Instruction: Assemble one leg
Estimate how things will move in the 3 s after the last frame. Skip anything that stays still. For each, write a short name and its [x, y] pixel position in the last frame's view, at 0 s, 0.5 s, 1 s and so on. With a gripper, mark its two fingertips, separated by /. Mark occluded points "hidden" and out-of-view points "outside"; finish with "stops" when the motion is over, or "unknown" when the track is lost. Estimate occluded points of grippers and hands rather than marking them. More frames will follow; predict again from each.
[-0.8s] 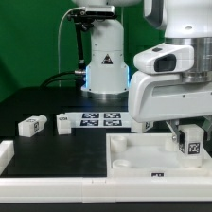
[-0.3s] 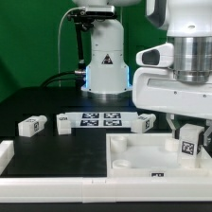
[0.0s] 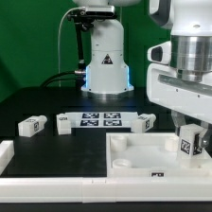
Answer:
white table leg with markers: [190, 146] [190, 146] [190, 146] [190, 146] [190, 146] [186, 146] [175, 144]
white square tabletop: [156, 155] [156, 156] [156, 156] [156, 156] [156, 156] [152, 154] [140, 149]
gripper: [185, 137]/[198, 143] [184, 136]/[198, 144] [171, 137]/[210, 144] [172, 139]/[210, 138] [175, 140]/[204, 138] [181, 140]/[199, 139] [169, 135]/[186, 140]

